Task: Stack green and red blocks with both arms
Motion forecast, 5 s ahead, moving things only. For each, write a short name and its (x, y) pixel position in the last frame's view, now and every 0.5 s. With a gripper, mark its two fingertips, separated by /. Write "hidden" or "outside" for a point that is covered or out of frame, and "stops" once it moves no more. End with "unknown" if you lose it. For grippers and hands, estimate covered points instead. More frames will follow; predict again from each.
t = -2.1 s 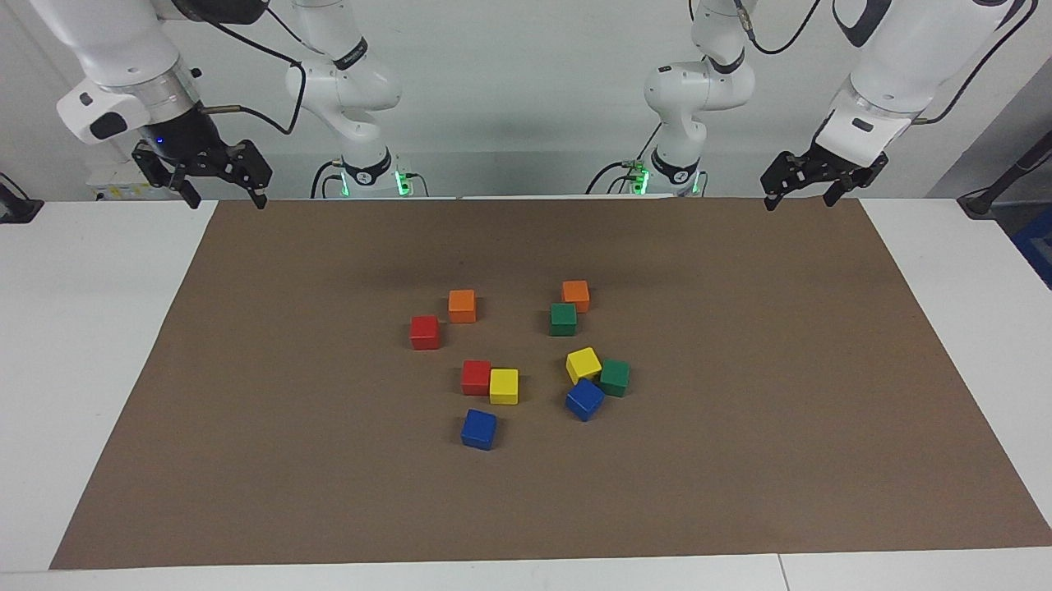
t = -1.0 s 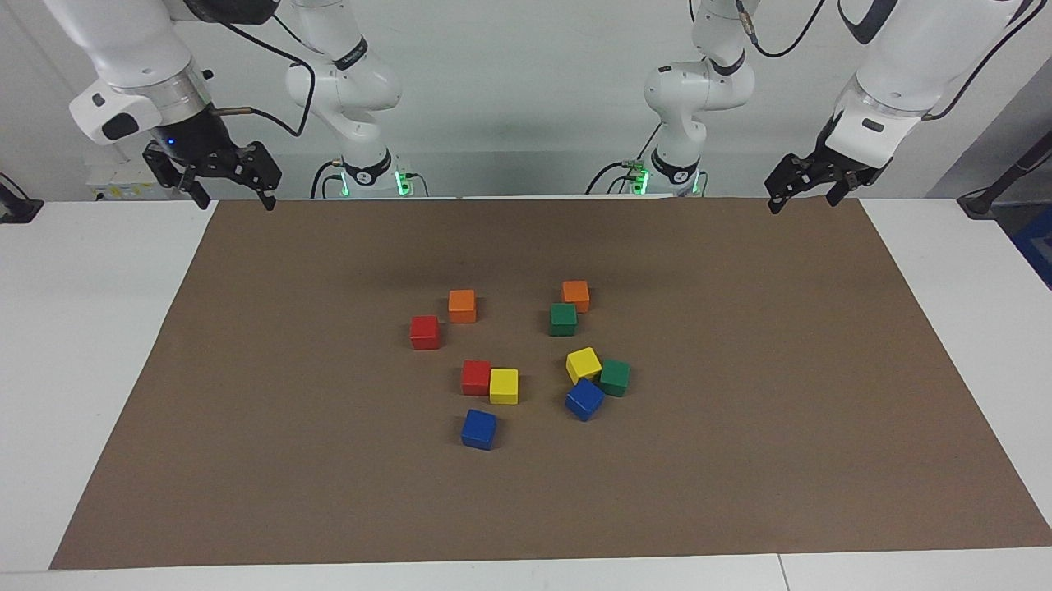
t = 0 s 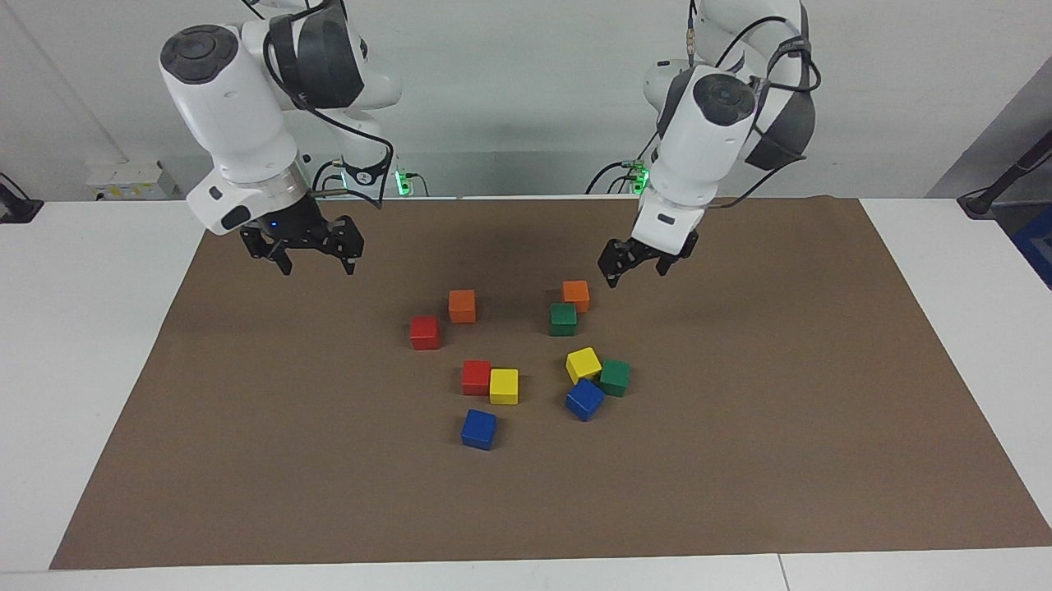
green block: (564, 320) (564, 320) (564, 320) (564, 320) (565, 320) (593, 314) (657, 307) (717, 318) (776, 329) (768, 336) (762, 337)
robot's left gripper: (614, 284)/(659, 273) (542, 315)/(584, 306) (538, 318)/(580, 314) (539, 320)/(580, 317) (547, 323)/(572, 321) (572, 316)/(597, 312) (665, 304)/(691, 300) (759, 311)/(784, 307) (762, 330)/(786, 328) (749, 337)/(772, 336) (748, 338)/(771, 336)
robot's right gripper: (290, 270)/(348, 270) (315, 291)/(370, 290) (359, 304)/(411, 304) (366, 311)/(417, 312) (375, 314)/(425, 314) (381, 316)/(430, 316) (387, 320)/(435, 320) (398, 316)/(444, 317) (399, 320)/(444, 320) stops

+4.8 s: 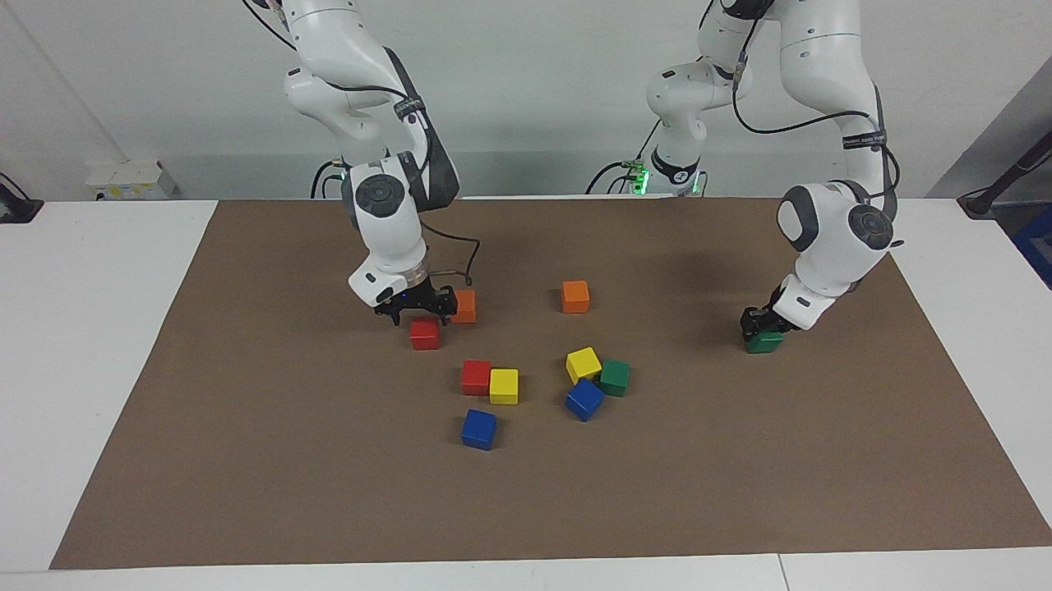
red block: (424, 332) (423, 331) (400, 324) (333, 319) (301, 328) (300, 349) stops
robot's left gripper: (748, 337)/(771, 336) (746, 337)/(773, 335) (755, 326)/(795, 320) (726, 339)/(751, 313) (678, 360)/(687, 324) (590, 398)/(602, 358) (605, 396)/(616, 355) (625, 400)/(634, 357) (619, 400)/(629, 358) (613, 397)/(624, 356) (614, 389)/(621, 362)
robot's right gripper: (400, 323)/(443, 324) (403, 333)/(443, 333) (409, 331)/(434, 331) (323, 320)/(351, 318) (286, 328)/(314, 325) (290, 353)/(316, 351) (291, 356)/(317, 353) (292, 358)/(318, 355) (277, 356)/(323, 351) (259, 337)/(310, 331) (334, 324)/(389, 320)

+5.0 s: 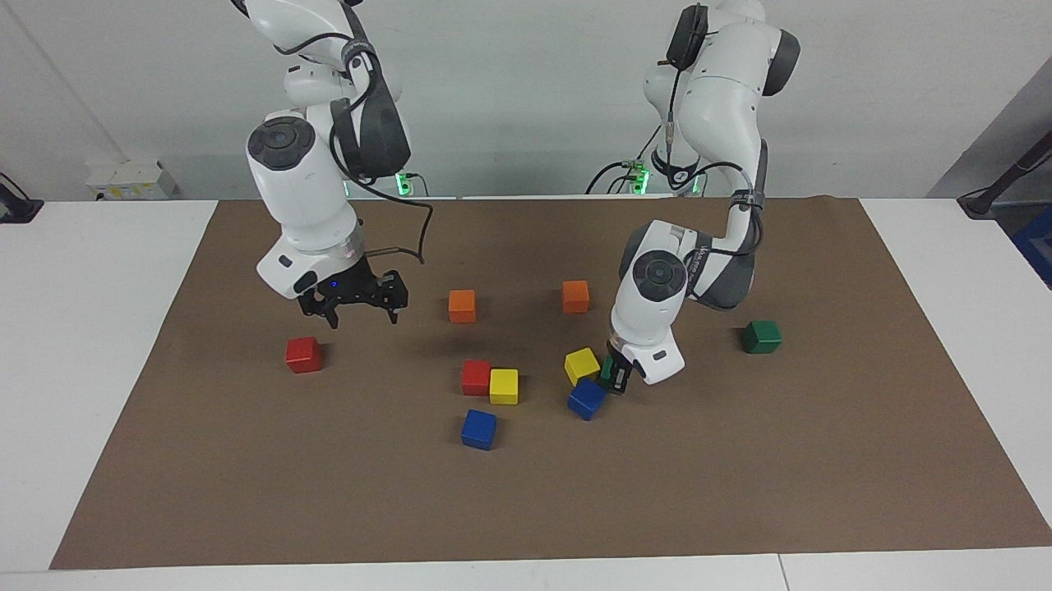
green block: (615, 376) (641, 363) (713, 328) (770, 318) (792, 317) (779, 318) stops
robot's left gripper: (614, 388)/(620, 363) (639, 377)/(646, 353) (701, 336)/(722, 322) (757, 322)/(784, 318) (777, 321)/(803, 320) (762, 321)/(787, 321) stops
robot's right gripper: (339, 325)/(393, 321) (384, 347)/(436, 341) (444, 344)/(486, 320) (468, 360)/(490, 325) (472, 363)/(489, 330) (460, 369)/(475, 335) (442, 380)/(458, 344) (447, 382)/(462, 342) (463, 384)/(474, 344) (467, 391)/(478, 351) (475, 393)/(484, 353)

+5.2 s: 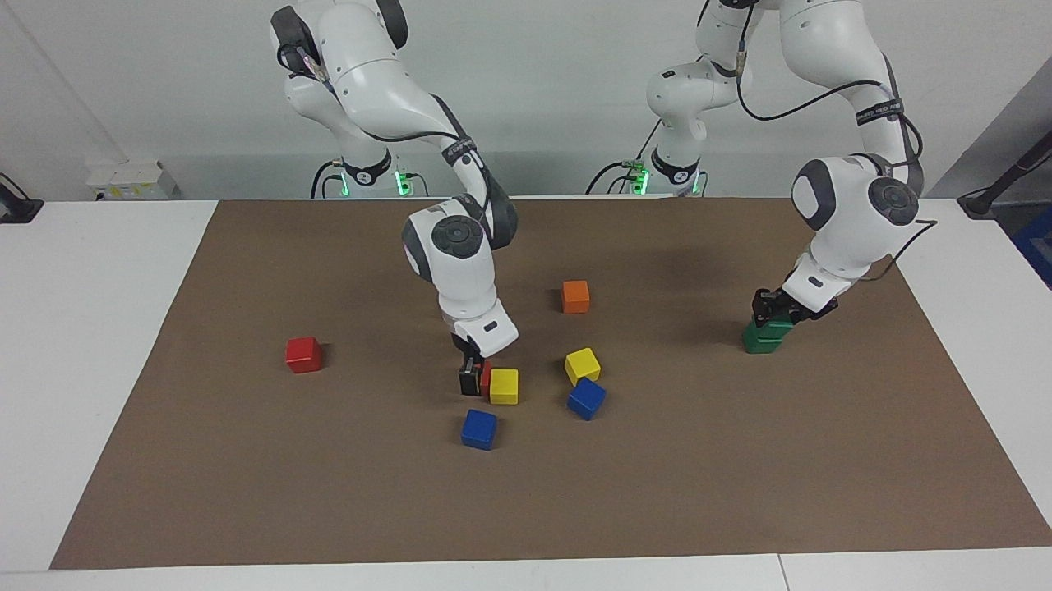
red block: (475, 378) (475, 378) (476, 375) (465, 368) (381, 330) (288, 320) (267, 324) (278, 326) (279, 327) (278, 333) (282, 337)
robot's left gripper: (761, 324)/(786, 324) (761, 326)/(786, 327) (760, 326)/(787, 327) (751, 322)/(795, 323) (759, 310)/(804, 310) (780, 257)/(829, 256) (787, 220)/(838, 219) (784, 219)/(836, 219) (788, 238)/(840, 237) stops
robot's right gripper: (476, 394)/(485, 355) (476, 397)/(485, 358) (477, 391)/(482, 368) (462, 381)/(469, 358) (374, 346)/(395, 323) (245, 327)/(281, 317) (261, 332)/(293, 328) (267, 331)/(297, 329) (270, 332)/(299, 331) (263, 341)/(293, 341) (270, 344)/(299, 344)

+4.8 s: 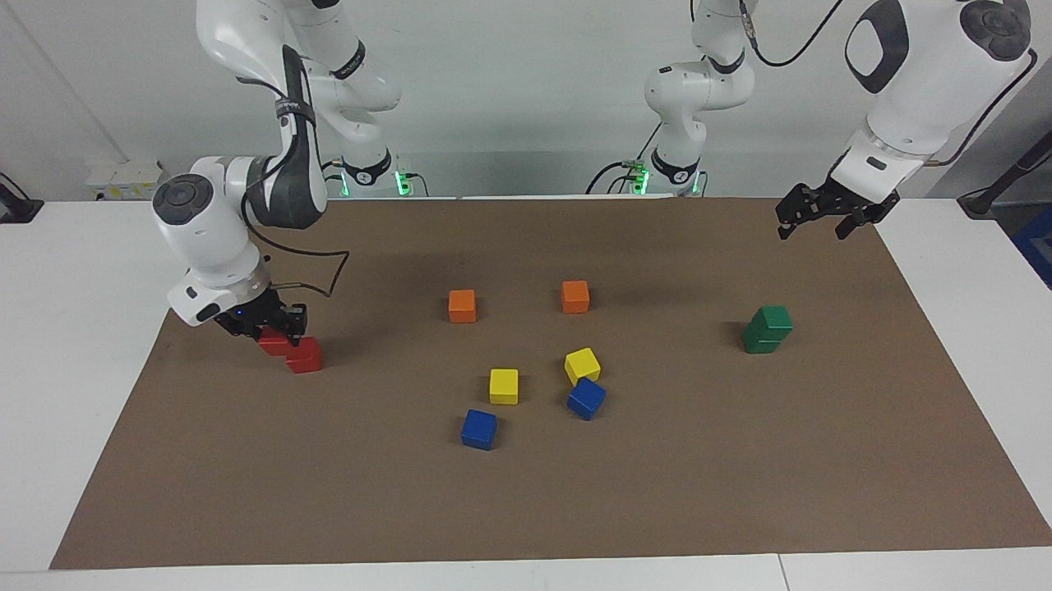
robot's right gripper: (265, 343)/(295, 343) (276, 343)/(305, 342) (284, 343)/(312, 342) (280, 341)/(308, 340) (280, 342)/(308, 341) (278, 342)/(309, 341) (268, 342)/(313, 340) (238, 325)/(293, 324) (198, 253)/(263, 252) (200, 216)/(264, 216) (196, 201)/(259, 201)

